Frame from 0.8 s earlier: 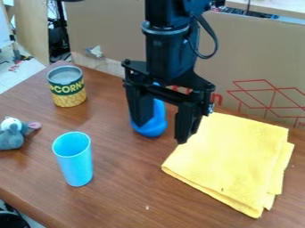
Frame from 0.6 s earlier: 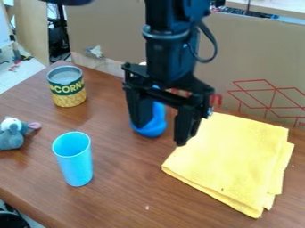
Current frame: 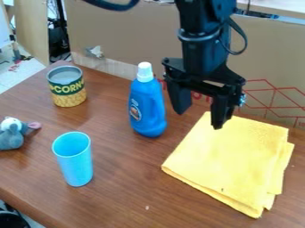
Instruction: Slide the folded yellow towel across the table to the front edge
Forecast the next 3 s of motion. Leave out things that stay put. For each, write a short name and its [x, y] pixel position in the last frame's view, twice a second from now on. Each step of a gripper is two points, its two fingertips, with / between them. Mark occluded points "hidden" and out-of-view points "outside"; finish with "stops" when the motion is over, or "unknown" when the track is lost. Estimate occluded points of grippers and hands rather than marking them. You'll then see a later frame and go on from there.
folded yellow towel: [232, 160] [232, 160] [232, 160] [227, 165] [200, 200] [188, 214] [181, 222]
black robot gripper: [181, 113]/[217, 128] [198, 135]/[231, 150] [198, 150]/[231, 163] [193, 161]/[225, 175] [163, 194]/[196, 211] [147, 203]/[180, 222] [139, 175]/[172, 193]

